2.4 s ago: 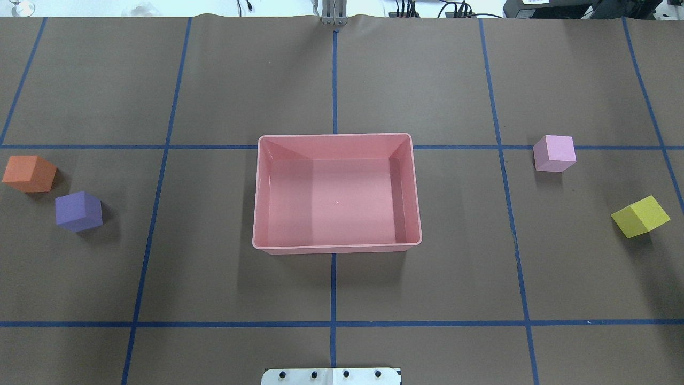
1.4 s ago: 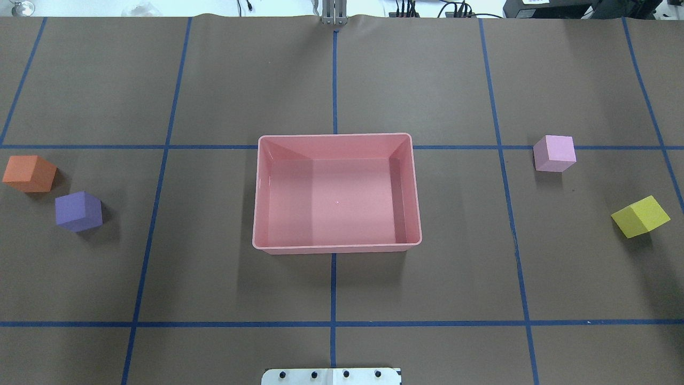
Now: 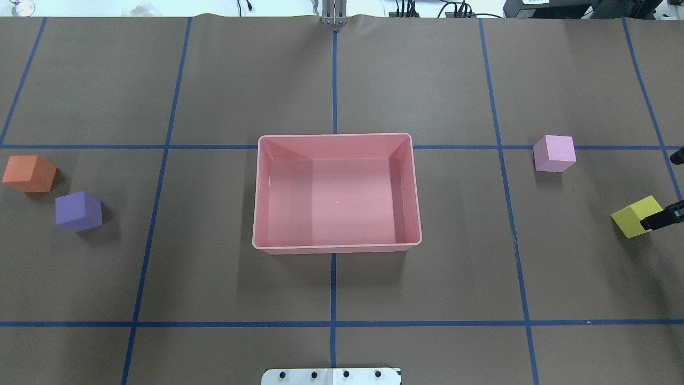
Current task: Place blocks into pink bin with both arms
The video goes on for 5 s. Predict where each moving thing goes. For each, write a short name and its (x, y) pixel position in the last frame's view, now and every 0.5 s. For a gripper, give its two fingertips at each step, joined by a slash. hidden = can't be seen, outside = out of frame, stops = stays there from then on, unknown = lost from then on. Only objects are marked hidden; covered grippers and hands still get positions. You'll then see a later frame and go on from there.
yellow block: (640, 217) (640, 217) (639, 215) (624, 197) (609, 179) (553, 167) (362, 184) (357, 192) (351, 200) stops
robot's right gripper: (644, 225)/(679, 210) (638, 223)/(672, 209) (629, 223)/(661, 209) (628, 221)/(650, 211) (606, 186)/(628, 181) (468, 152)/(493, 156) (353, 176)/(379, 183) (338, 195)/(367, 202) (341, 188)/(382, 197) (429, 132)/(469, 143) (502, 122)/(543, 130)

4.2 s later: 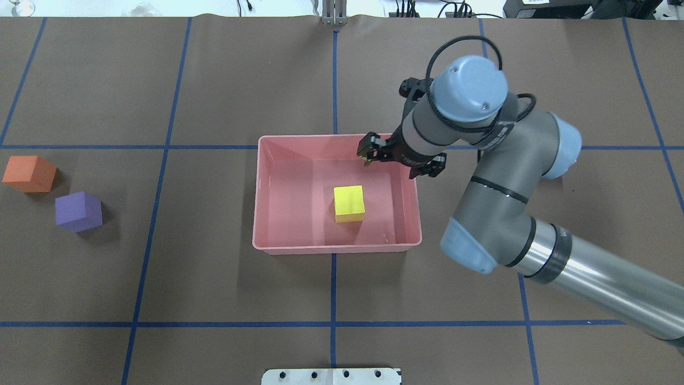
purple block: (79, 211) (79, 211) (79, 211) (79, 211) (79, 211) (79, 211) (85, 210) (157, 201) (229, 193) (281, 190) (298, 196)
robot's left gripper: outside outside outside (8, 191)/(54, 184) (40, 203)/(83, 193) (50, 212)/(91, 202) (64, 211)/(93, 204) (115, 190)/(141, 181) (212, 168)/(240, 153) (275, 195)/(300, 184) (286, 199)/(311, 188)
robot's right gripper: (364, 167)/(404, 178) (464, 123)/(504, 133) (520, 123)/(561, 130) (546, 126)/(587, 132) (549, 127)/(590, 133) (549, 126)/(591, 132) (550, 126)/(591, 132) (555, 125)/(597, 131) (561, 125)/(603, 130) (562, 127)/(603, 132) (553, 135)/(592, 140)

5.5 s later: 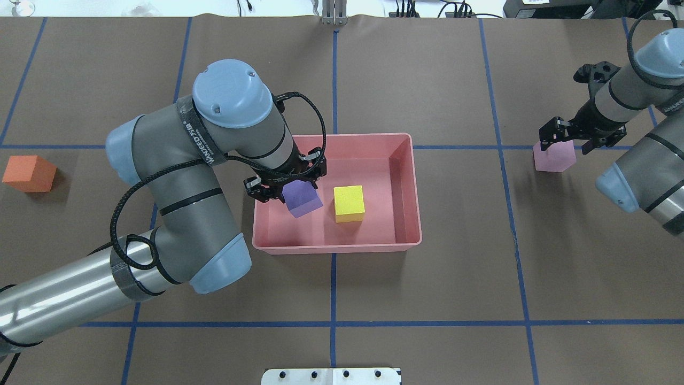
pink block: (555, 153) (555, 153) (547, 141) (496, 140) (412, 147) (378, 178) (383, 186) (387, 193) (384, 189) stops
robot's left gripper: (287, 198)/(312, 187) (283, 196)/(316, 181) (241, 174)/(280, 160) (102, 156)/(143, 154) (7, 125)/(46, 132) outside/(19, 131) outside/(16, 134) outside/(17, 137) outside/(25, 141) (2, 160)/(40, 158) (4, 171)/(41, 170)
robot's right gripper: (543, 148)/(581, 151) (538, 154)/(574, 157) (536, 149)/(559, 151) (494, 124)/(519, 130) (399, 140)/(424, 151) (364, 171)/(390, 180) (370, 180)/(396, 189) (374, 179)/(403, 189) (373, 165)/(414, 179) (381, 153)/(421, 168) (384, 150)/(425, 165)

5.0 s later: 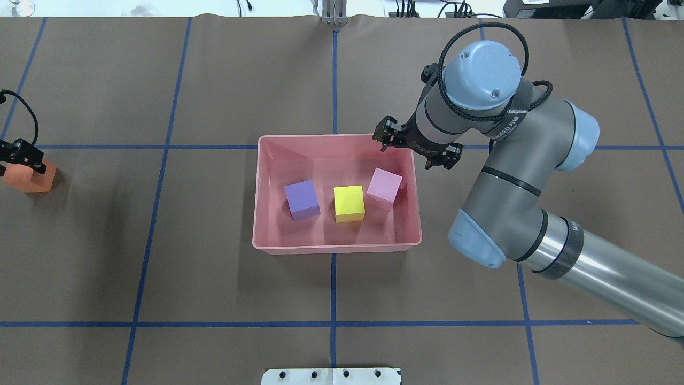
orange block: (30, 173) (30, 173) (78, 154) (218, 149) (299, 205) (313, 224) stops
robot's left gripper: (3, 171)/(41, 170) (14, 176)/(47, 175) (76, 150)/(100, 143) (207, 157)/(231, 143) (288, 211)/(312, 200) (298, 230)/(331, 217) (261, 196)/(302, 179) (95, 165)/(136, 161) outside outside outside
robot's right gripper: (384, 150)/(425, 165) (401, 139)/(442, 155) (461, 137)/(505, 148) (501, 141)/(545, 148) (514, 140)/(559, 146) (514, 141)/(559, 146) (531, 137)/(576, 141) (610, 131)/(655, 134) outside outside outside

